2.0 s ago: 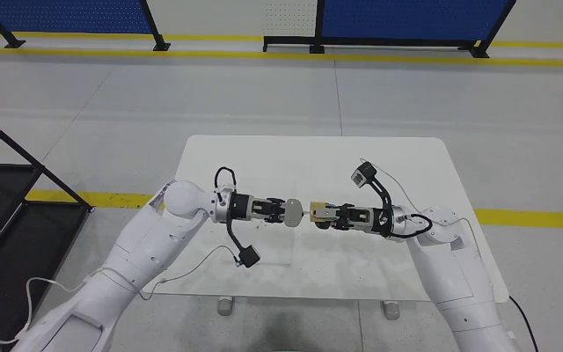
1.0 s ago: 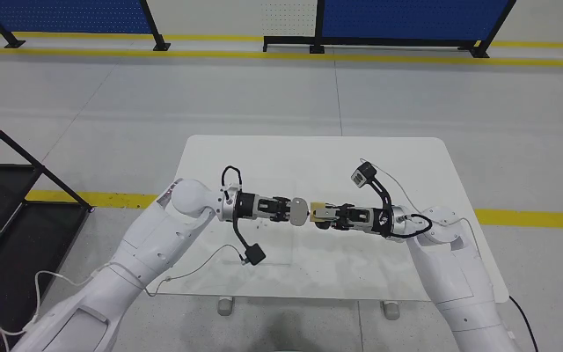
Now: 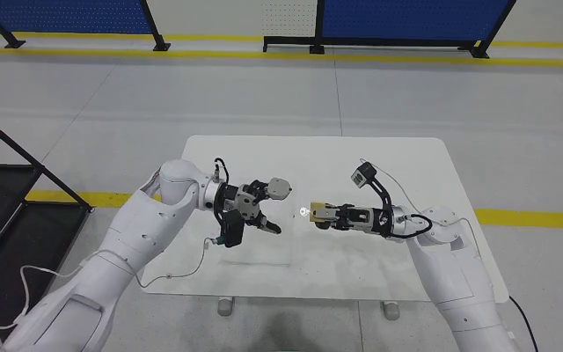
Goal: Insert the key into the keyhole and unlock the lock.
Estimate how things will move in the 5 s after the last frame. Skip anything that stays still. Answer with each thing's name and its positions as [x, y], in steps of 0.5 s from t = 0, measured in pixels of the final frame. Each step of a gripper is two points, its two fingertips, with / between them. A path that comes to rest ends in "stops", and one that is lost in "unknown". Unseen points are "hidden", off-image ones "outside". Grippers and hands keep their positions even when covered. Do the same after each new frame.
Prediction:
robot's left gripper: [291, 188]/[278, 234] [288, 185]/[276, 235] [284, 140]/[286, 203] [282, 136]/[284, 191] [287, 166]/[289, 206] [287, 168]/[290, 205] [282, 178]/[290, 195] [280, 203]/[282, 197] [286, 204]/[285, 193] [295, 209]/[290, 196] [296, 210]/[292, 200]

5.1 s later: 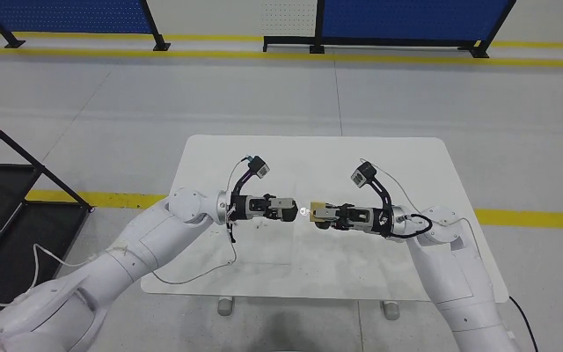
robot's left gripper: [297, 210]/[292, 201] [300, 210]/[299, 206] [303, 211]/[303, 209] [303, 211]/[303, 210] [305, 213]/[305, 213] stops

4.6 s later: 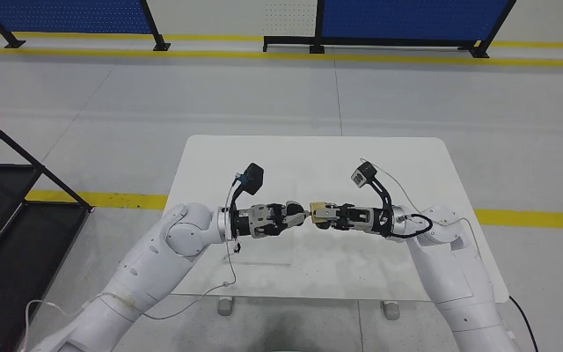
robot's left gripper: [307, 215]/[307, 216] [307, 215]/[307, 215] [308, 216]/[308, 216] [307, 215]/[308, 215] [308, 216]/[309, 217] [309, 218]/[309, 218] [306, 208]/[311, 228] [273, 180]/[291, 229] [240, 166]/[262, 206] [231, 163]/[254, 200] [231, 163]/[254, 200]

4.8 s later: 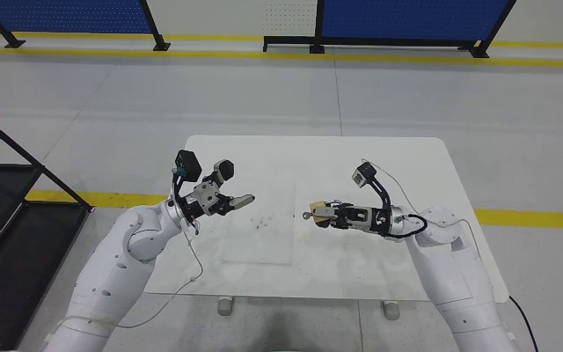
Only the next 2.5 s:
small silver key: [310, 215] [311, 203] [318, 210] [320, 213] [315, 213] [308, 214]
robot's right gripper: [313, 212]/[313, 212] [312, 201]/[313, 202] [319, 210]/[319, 210] [321, 210]/[322, 210] [315, 200]/[335, 212] [321, 177]/[346, 183]

